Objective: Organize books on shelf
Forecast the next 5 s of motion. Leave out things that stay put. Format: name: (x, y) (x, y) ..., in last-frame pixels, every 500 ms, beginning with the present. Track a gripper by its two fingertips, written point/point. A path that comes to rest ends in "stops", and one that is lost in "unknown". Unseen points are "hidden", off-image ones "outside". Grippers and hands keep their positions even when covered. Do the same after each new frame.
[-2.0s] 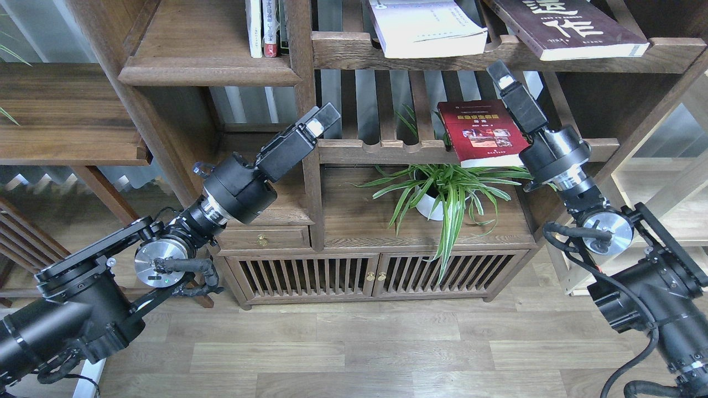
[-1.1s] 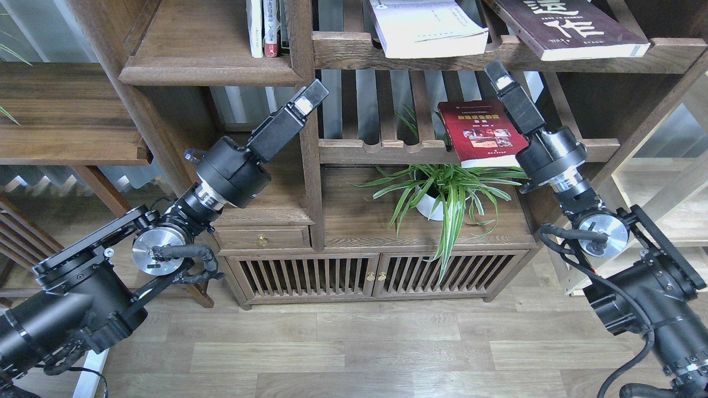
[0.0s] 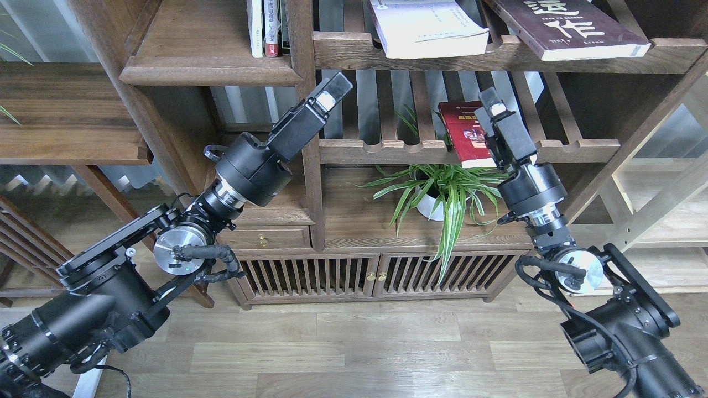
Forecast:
red book: (485, 133) (485, 133) (485, 133) (485, 133) (487, 129) (491, 122) (495, 119) (464, 135) (398, 174) (345, 199) (333, 206)
robot's left gripper: (322, 51)/(371, 108) (307, 42)/(358, 97) (300, 34)/(353, 90) (310, 64)/(358, 118) (307, 73)/(354, 126) (306, 74)/(353, 127) (304, 87)/(349, 138) (308, 160)/(347, 201) (302, 166)/(341, 199) (308, 187)/(344, 222) (317, 184)/(342, 209)
robot's right gripper: (506, 86)/(460, 109) (512, 141)/(469, 152) (519, 192)/(480, 198) (519, 169)/(481, 174) (508, 161)/(479, 162) (493, 151)/(482, 151) (498, 139)/(496, 139) (486, 140)/(485, 140) (411, 194)/(409, 194) (358, 219)/(357, 219) (348, 227)/(346, 228)

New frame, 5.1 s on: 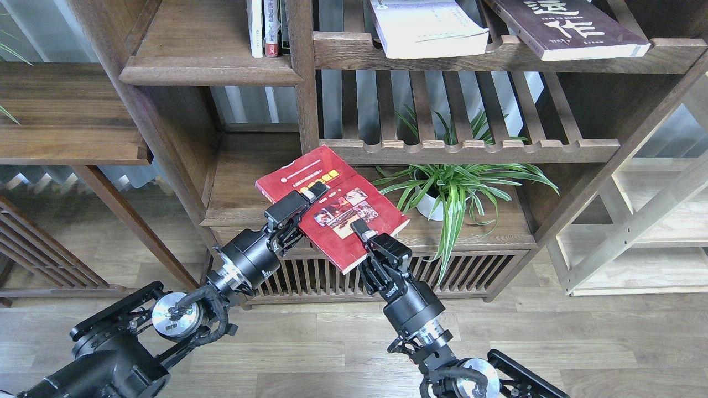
red book: (332, 207) (332, 207) (324, 208) (290, 177) (209, 81) (186, 38) (174, 18) (158, 11) (176, 8) (183, 5) (201, 7)
robot's left gripper: (319, 186)/(339, 205) (325, 208)/(325, 208) (325, 207)/(325, 207) (283, 197)/(283, 197) (214, 69)/(214, 69) (170, 7)/(170, 7) outside outside outside outside outside
robot's right gripper: (349, 228)/(347, 229) (352, 224)/(344, 228) (367, 218)/(327, 239) (437, 204)/(395, 215) (454, 223)/(414, 237) (455, 223)/(415, 238) (450, 217)/(410, 232) (443, 218)/(402, 233) (443, 217)/(402, 232) (439, 216)/(399, 231) (433, 212)/(393, 227)

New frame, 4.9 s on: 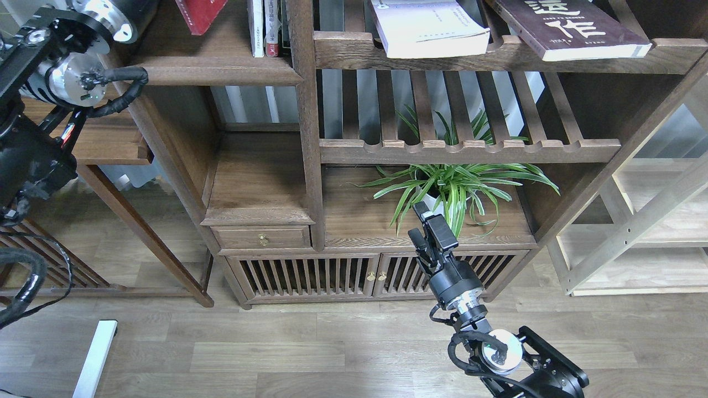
robot's left gripper: outside outside outside outside outside outside outside outside (193, 43)/(253, 95) (220, 78)/(270, 127) (225, 99)/(272, 146)
robot's right gripper: (434, 212)/(394, 228) (431, 211)/(390, 227) (430, 208)/(389, 224) (429, 209)/(389, 226) (429, 211)/(388, 228) (430, 209)/(388, 226) (447, 166)/(402, 180) (456, 134)/(411, 148) (442, 99)/(397, 115) (449, 56)/(403, 72) (460, 42)/(425, 51)

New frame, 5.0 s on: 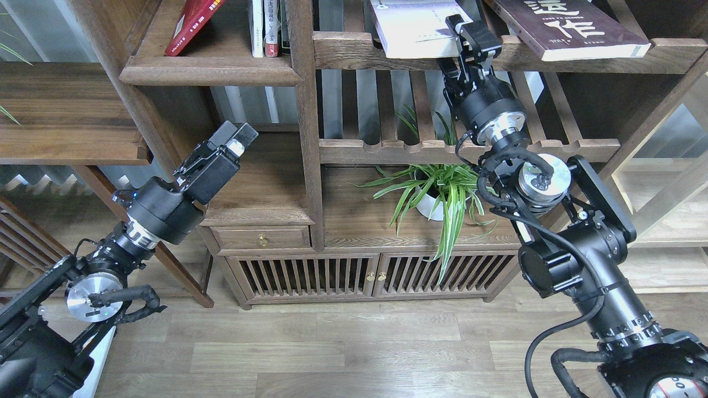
white book: (427, 22) (428, 24) (431, 31) (380, 80) (358, 95) (388, 119) (340, 144) (296, 173) (282, 202) (270, 228) (269, 236)
robot's left gripper: (225, 100)/(271, 148) (224, 102)/(270, 149) (225, 105)/(273, 151) (264, 122)/(312, 166) (254, 136)/(302, 175) (242, 138)/(290, 176) (250, 150)/(295, 186) (244, 166)/(286, 200) (240, 180)/(274, 216) (248, 207)/(274, 241) (266, 225)/(269, 228)
robot's right gripper: (459, 42)/(426, 51) (447, 42)/(444, 42) (452, 48)/(452, 48) (401, 113)/(401, 113) (365, 137)/(365, 137) (402, 160)/(402, 160) (370, 172)/(370, 172) (314, 206)/(314, 206) (306, 229)/(306, 229) (292, 257)/(292, 257) (290, 260)/(289, 261)

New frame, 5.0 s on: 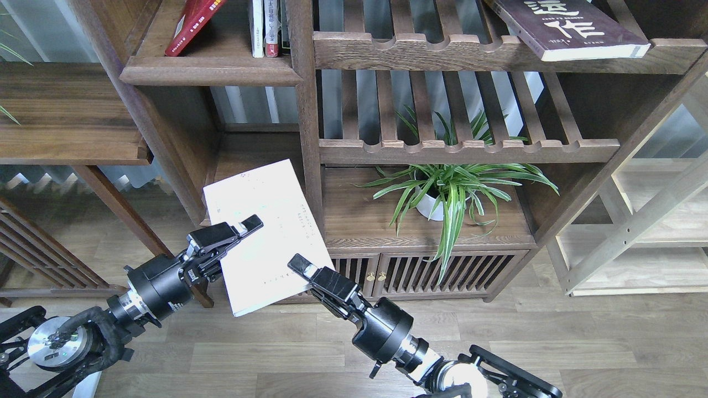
white book: (269, 237) (268, 235) (263, 234) (184, 120) (150, 32) (120, 10) (140, 5) hidden hidden hidden (168, 18)
robot's left gripper: (266, 224)/(269, 228) (269, 224)/(270, 225) (260, 219)/(260, 219) (188, 109)/(188, 109) (138, 4)/(138, 4) outside outside outside outside outside outside
robot's right gripper: (290, 260)/(289, 261) (302, 251)/(274, 284) (347, 234)/(309, 269) (411, 241)/(377, 268) (414, 245)/(380, 273) (397, 249)/(363, 278) (399, 249)/(366, 280) (396, 253)/(363, 284) (400, 258)/(366, 288) stops

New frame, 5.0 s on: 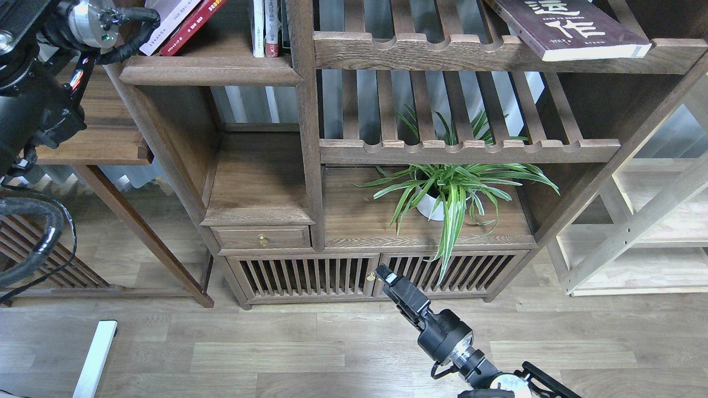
dark maroon book with white characters: (566, 22) (566, 22) (566, 22) (566, 22) (566, 22) (566, 22) (566, 22) (566, 22) (566, 22) (564, 20) (586, 9)
robot's left gripper: outside outside outside (192, 5)/(262, 56) (266, 99)/(317, 144) (262, 105)/(313, 150) (258, 110)/(308, 155) (255, 109)/(305, 154) (252, 113)/(302, 158) (247, 114)/(296, 158) (246, 124)/(295, 165)
robot's right gripper: (401, 261)/(368, 292) (439, 240)/(404, 264) (461, 197)/(420, 218) (578, 97)/(524, 105) (624, 52)/(566, 61) (605, 51)/(557, 54) (599, 52)/(559, 54) (584, 51)/(553, 54) (580, 47)/(556, 49) (561, 46)/(558, 46) (582, 8)/(580, 8)

